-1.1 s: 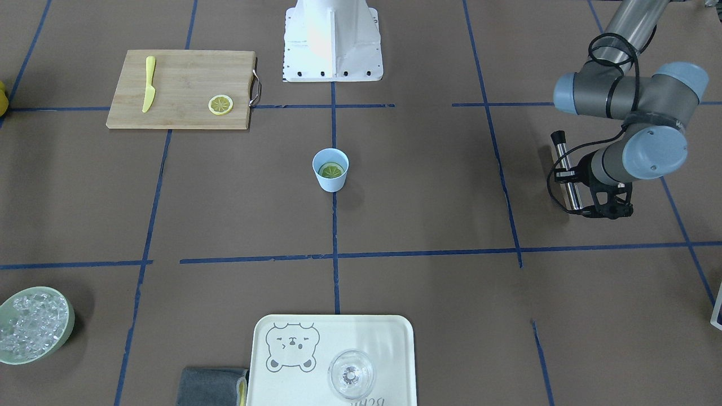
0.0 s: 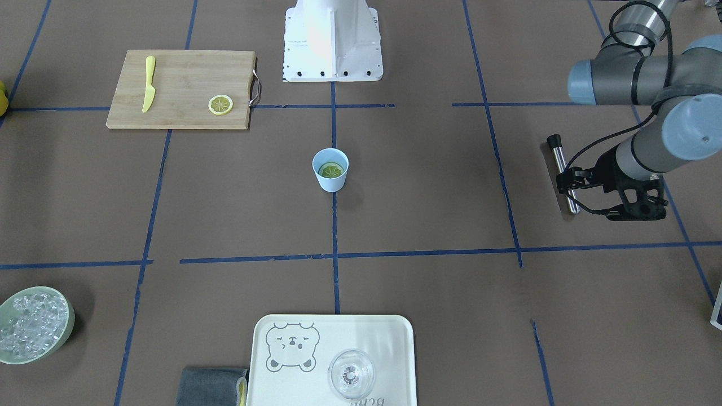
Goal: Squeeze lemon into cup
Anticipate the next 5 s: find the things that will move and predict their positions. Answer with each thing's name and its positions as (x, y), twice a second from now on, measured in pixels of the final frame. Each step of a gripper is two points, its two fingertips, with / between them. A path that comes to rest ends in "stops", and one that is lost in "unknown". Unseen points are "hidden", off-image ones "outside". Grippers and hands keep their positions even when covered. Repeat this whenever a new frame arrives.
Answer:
robot's left gripper: (603, 189)/(561, 189) (636, 204)/(590, 203) (708, 206)/(657, 199) outside outside outside outside stops

